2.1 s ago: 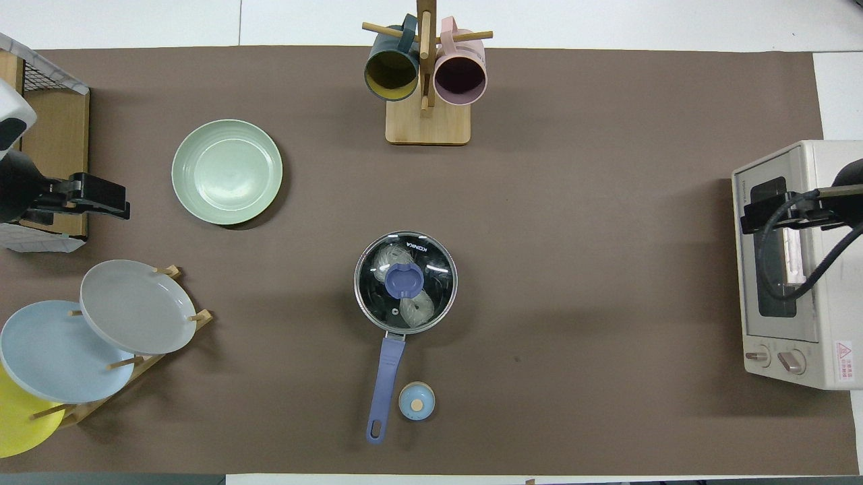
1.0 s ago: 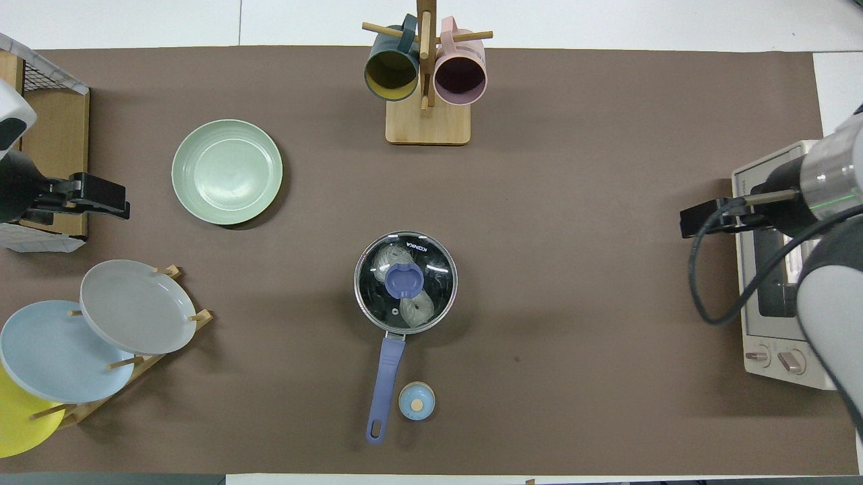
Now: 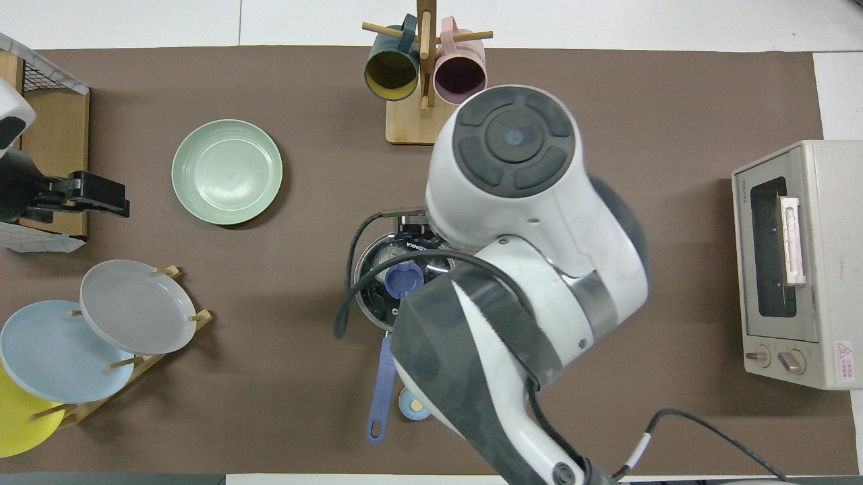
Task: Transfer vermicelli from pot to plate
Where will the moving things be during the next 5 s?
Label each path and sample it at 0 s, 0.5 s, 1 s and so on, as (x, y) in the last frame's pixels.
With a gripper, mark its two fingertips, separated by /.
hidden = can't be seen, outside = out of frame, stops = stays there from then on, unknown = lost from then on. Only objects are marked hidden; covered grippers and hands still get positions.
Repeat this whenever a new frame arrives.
glass pot lid with blue knob: (406, 282) (406, 282) (406, 282) (406, 282) (406, 282) (406, 282) (406, 282) (406, 282) (406, 282) (405, 281) (421, 258)
robot's right gripper: (484, 230)/(419, 233) (442, 244)/(381, 247) (438, 254)/(382, 259) (441, 265)/(387, 269) (434, 273)/(381, 277) (432, 276)/(381, 280) (427, 277)/(384, 281) (425, 277)/(385, 281) (424, 277)/(386, 281) (422, 276)/(385, 279) (434, 257)/(395, 263)

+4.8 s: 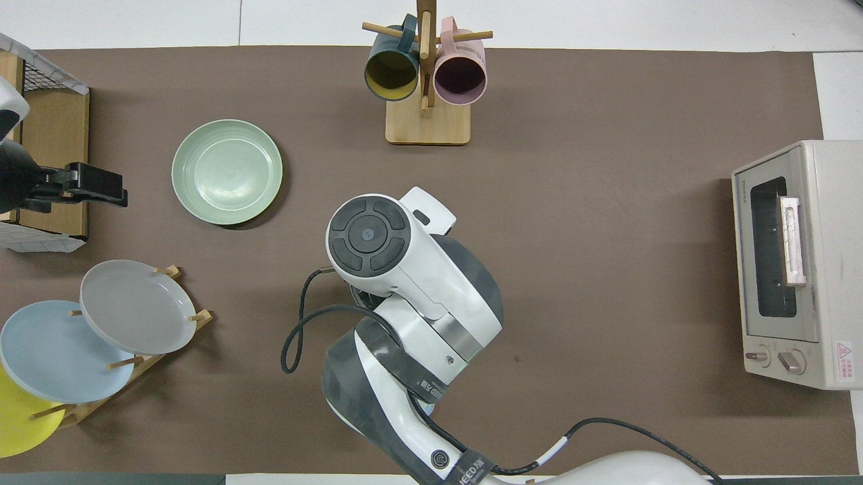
glass pot lid with blue knob: (403, 278) (444, 237) (541, 188) (599, 175) (619, 176) (616, 183) stops
white vermicelli bundle: hidden (403, 284) (403, 284) (403, 284) (403, 284) (402, 284) (392, 279) (302, 228) (230, 182) (219, 174) (224, 181)
robot's left gripper: (117, 196)/(45, 202) (120, 195)/(47, 201) (288, 217)/(225, 227) (412, 263)/(361, 271) (424, 274)/(376, 282) (414, 276)/(388, 280) (396, 262)/(387, 263) (307, 201)/(296, 203) (185, 153)/(176, 155) (212, 159)/(204, 160) (217, 167)/(209, 168)
robot's right gripper: (422, 270)/(384, 274) (477, 226)/(437, 234) (570, 179)/(533, 191) (635, 159)/(601, 173) (643, 161)/(611, 173) (637, 169)/(607, 182) (650, 160)/(606, 179) (689, 164)/(635, 184) (744, 194)/(679, 212) (775, 206)/(707, 219) (786, 206)/(716, 217)

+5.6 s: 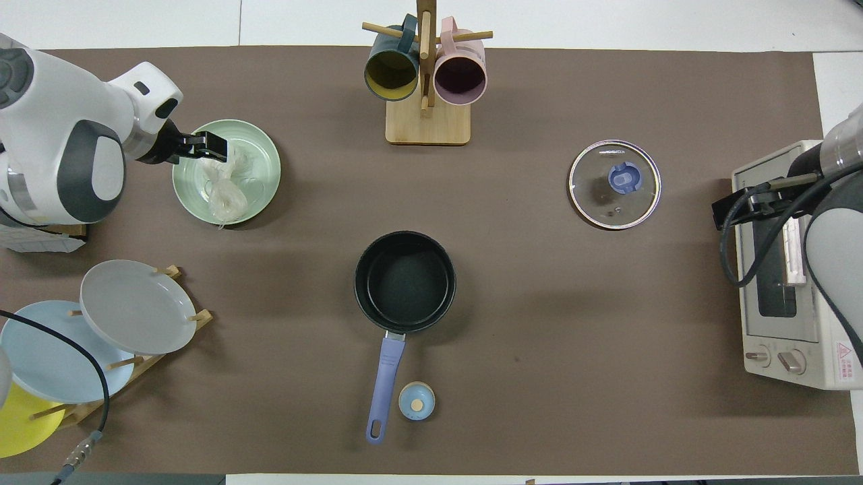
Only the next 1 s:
robot's left gripper: (219, 154)/(177, 157) (128, 159)/(60, 163) (126, 214)/(54, 221)
robot's right gripper: (791, 209)/(720, 220) (810, 214)/(737, 223) (814, 215)/(741, 222)

